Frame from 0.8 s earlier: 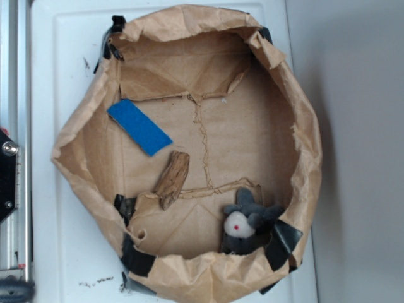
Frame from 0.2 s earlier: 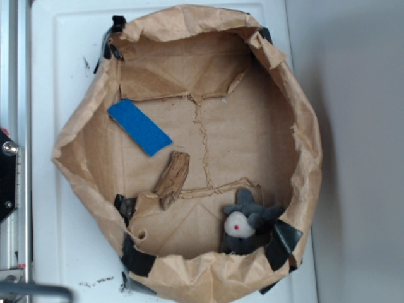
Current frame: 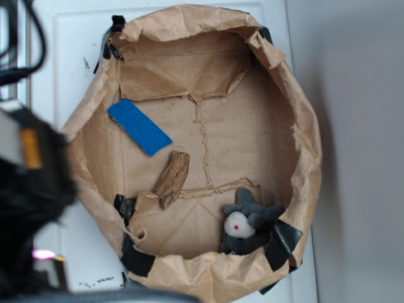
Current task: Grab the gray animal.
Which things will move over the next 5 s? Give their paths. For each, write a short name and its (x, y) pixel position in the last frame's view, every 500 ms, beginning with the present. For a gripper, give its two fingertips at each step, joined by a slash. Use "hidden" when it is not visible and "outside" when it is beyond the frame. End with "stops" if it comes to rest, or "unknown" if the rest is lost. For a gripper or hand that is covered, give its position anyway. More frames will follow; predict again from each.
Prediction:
gray plush mouse: (248, 223) (248, 223) (248, 223) (248, 223) (248, 223) (248, 223) hidden hidden hidden hidden (229, 158)
black robot gripper: (25, 234)/(63, 170) (96, 200)/(144, 151) (146, 174)/(197, 134) (164, 158)/(209, 122) (183, 183)/(224, 151) (204, 217)/(241, 189) (221, 233)/(257, 207) (230, 231)/(259, 210) (239, 229)/(261, 213) (231, 200)/(250, 184) (211, 151)/(230, 133)

